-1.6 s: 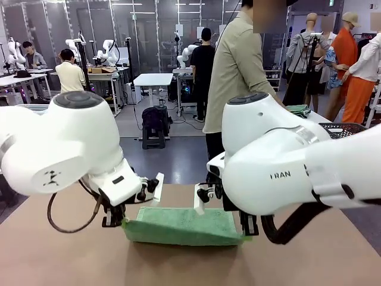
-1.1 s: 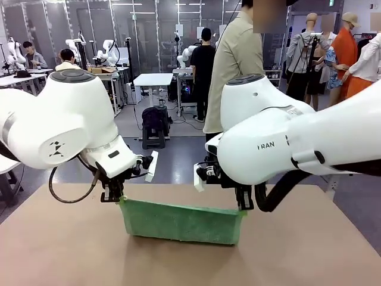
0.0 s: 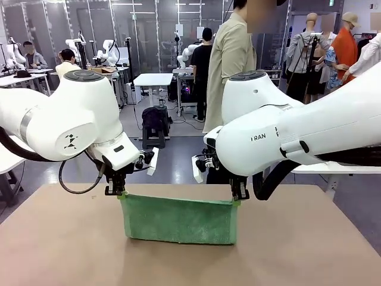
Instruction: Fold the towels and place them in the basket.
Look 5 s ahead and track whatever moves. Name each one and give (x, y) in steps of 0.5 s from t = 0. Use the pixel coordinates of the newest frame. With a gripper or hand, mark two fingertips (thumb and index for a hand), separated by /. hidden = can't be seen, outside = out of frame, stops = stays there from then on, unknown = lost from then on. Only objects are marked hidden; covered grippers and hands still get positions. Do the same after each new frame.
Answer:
hand on the left: outside outside outside outside outside outside (318, 150)/(313, 155) (318, 153)/(312, 158) (319, 156)/(313, 160) outside (232, 153)/(226, 157)
robot's left gripper: (121, 196)/(122, 194) (125, 188)/(125, 186) (126, 192)/(127, 190) (129, 197)/(129, 196) (120, 198)/(124, 189) (122, 190)/(127, 179) (121, 177)/(126, 164) (100, 162)/(106, 148) (90, 158)/(96, 145) (87, 159)/(93, 146) (86, 159)/(92, 146)
robot's right gripper: (236, 202)/(236, 204) (235, 194)/(235, 195) (231, 194)/(232, 195) (232, 199)/(232, 200) (238, 194)/(240, 204) (234, 185)/(236, 198) (216, 177)/(213, 191) (221, 180)/(217, 193) (227, 177)/(214, 178) (233, 187)/(218, 181) (230, 183)/(216, 178)

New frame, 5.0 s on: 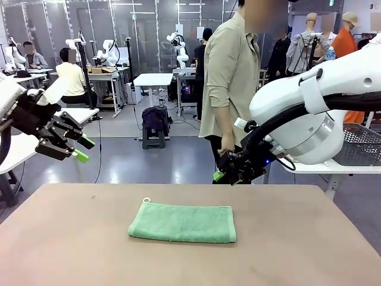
green towel: hidden hidden hidden hidden (296, 110) (296, 110) (292, 104) (284, 95) (273, 93) (263, 100) (253, 104)
hand on the left: (232, 153)/(226, 157) (243, 153)/(238, 158) (255, 153)/(250, 159) (262, 154)/(257, 160) outside (256, 149)/(252, 155) (265, 132)/(262, 138) (279, 104)/(279, 110) (275, 100)/(275, 105) (265, 99)/(265, 104) (254, 96)/(254, 101)
hand on the right: outside outside outside outside (268, 105)/(271, 106) (279, 109)/(285, 109) (282, 100)/(288, 99) (279, 82)/(285, 80) (271, 76)/(277, 75) (272, 84)/(277, 84) (266, 92)/(272, 93)
robot's left gripper: (86, 159)/(92, 146) (85, 157)/(89, 146) (80, 161)/(85, 151) stops
robot's right gripper: (230, 183)/(216, 178) (231, 196)/(216, 186) (241, 209)/(225, 198) (253, 222)/(232, 211) (249, 223)/(227, 214) (242, 226)/(221, 218) (241, 226)/(223, 221) (236, 224)/(221, 220) (238, 225)/(224, 221) (235, 225)/(224, 223) (231, 224)/(228, 223)

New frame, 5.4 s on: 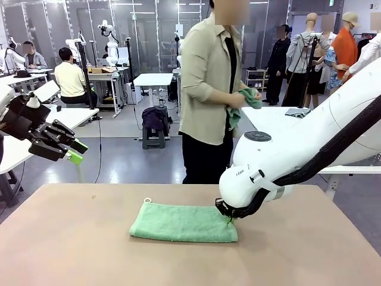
green towel: (185, 223) (188, 222) (189, 222) (193, 223) (187, 221) (178, 220) (174, 220) (169, 220) stops
green towel: (243, 105) (217, 112) (215, 113) (223, 114) hidden hidden hidden (198, 111) (202, 111) hidden hidden
hand on the left: (243, 98)/(243, 104) (218, 103)/(217, 110) (216, 103)/(215, 110) (225, 105)/(222, 114) outside outside outside (192, 108)/(189, 116) (204, 107)/(201, 114) outside outside
hand on the right: (255, 97)/(260, 98) (228, 104)/(225, 108) (223, 107)/(218, 111) (227, 108)/(222, 113) outside outside outside (193, 110)/(187, 115) (206, 109)/(201, 114) outside outside
robot's right gripper: (231, 223)/(229, 223) (235, 219)/(234, 219) (234, 221)/(233, 221) (238, 212)/(237, 211) (221, 200)/(220, 200) (191, 187)/(190, 187) (168, 195)/(167, 195) (161, 199)/(158, 198) (159, 200)/(145, 198) (167, 202)/(146, 200) (193, 209)/(166, 208)

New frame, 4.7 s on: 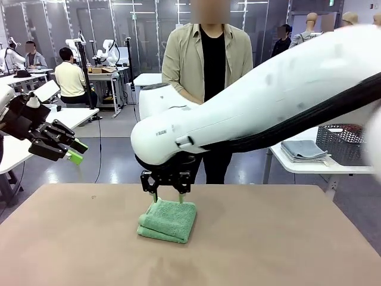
green towel: hidden hidden hidden hidden (202, 159) (201, 159) (194, 159) (189, 159) (194, 159) (201, 159) (205, 159)
hand on the left: outside outside outside (180, 142)/(176, 148) (182, 142)/(179, 148) (181, 142)/(179, 148) (173, 142)/(170, 148) (168, 142)/(165, 148) (172, 142)/(169, 148) (180, 142)/(177, 148) (185, 142)/(182, 148)
hand on the right: outside outside outside outside (221, 141)/(221, 147) (220, 141)/(221, 147) outside (205, 141)/(207, 146) outside outside outside
robot's right gripper: (180, 202)/(156, 200) (200, 214)/(171, 213) (207, 215)/(179, 212) (215, 212)/(187, 206) (230, 220)/(206, 212) (202, 210)/(182, 200) (201, 211)/(184, 197) (201, 220)/(183, 206) (196, 222)/(180, 208) (194, 224)/(182, 214) (189, 219)/(187, 218)

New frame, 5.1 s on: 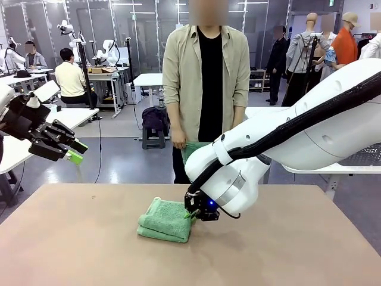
green towel: (168, 221) (168, 221) (172, 224) (183, 228) (223, 228) (260, 220) (285, 213) (290, 212) (290, 212) (301, 206) (310, 203)
green towel: (205, 159) (199, 159) (194, 159) (191, 159) (198, 158) (204, 158) (205, 157) (200, 158) (196, 158) (196, 158) (199, 158)
hand on the left: (186, 142)/(183, 148) (178, 142)/(175, 148) (173, 142)/(170, 148) (169, 142)/(166, 148) (176, 142)/(174, 148) (183, 142)/(181, 148) (185, 142)/(182, 149) (178, 142)/(175, 148) (173, 142)/(171, 148) (173, 142)/(170, 148) (177, 141)/(174, 147)
hand on the right: outside (217, 139)/(217, 145) (211, 139)/(212, 145) (207, 139)/(209, 145) (214, 139)/(216, 145) (221, 138)/(221, 145) (221, 137)/(222, 144) (215, 138)/(217, 144) (211, 138)/(212, 145) (211, 139)/(213, 145) (215, 139)/(216, 145)
robot's right gripper: (188, 219)/(187, 218) (188, 220)/(188, 219) (189, 220)/(188, 219) (203, 223)/(202, 223) (239, 214)/(238, 214) (275, 204)/(273, 204) (296, 194)/(295, 194) (301, 194)/(300, 193) (301, 193)/(300, 193) (311, 187)/(310, 187) (322, 186)/(321, 185)

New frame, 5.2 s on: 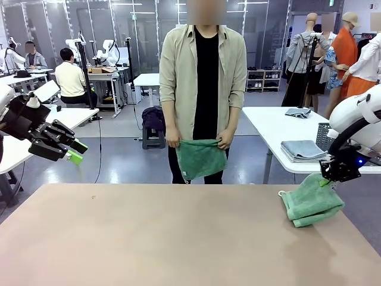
green towel: (201, 158) (205, 158) (201, 158) (198, 158) (192, 158) (186, 158) (182, 158) (182, 159) (185, 156) (180, 157) (170, 236)
hand on the left: (179, 141)/(177, 147) (184, 141)/(181, 147) (180, 141)/(177, 148) (176, 142)/(173, 148) (168, 142)/(166, 149) (162, 143)/(159, 149) (156, 144)/(154, 150) (156, 145)/(154, 151) (149, 135)/(146, 139) (132, 99)/(127, 104) (139, 192)/(136, 201)
hand on the right: (217, 139)/(218, 145) (221, 139)/(223, 145) (217, 139)/(219, 145) (213, 138)/(215, 144) (206, 138)/(207, 144) (199, 138)/(201, 144) (189, 138)/(195, 143) (192, 141)/(194, 147) (217, 132)/(221, 135) (230, 100)/(234, 105) (214, 200)/(218, 207)
robot's right gripper: (324, 186)/(323, 185) (326, 185)/(323, 185) (333, 187)/(319, 183) (344, 187)/(326, 183) (344, 189)/(319, 183) (335, 195)/(309, 189) (337, 199)/(311, 193) (328, 203)/(303, 202) (325, 185)/(301, 188) (315, 170)/(291, 171) (315, 170)/(291, 171)

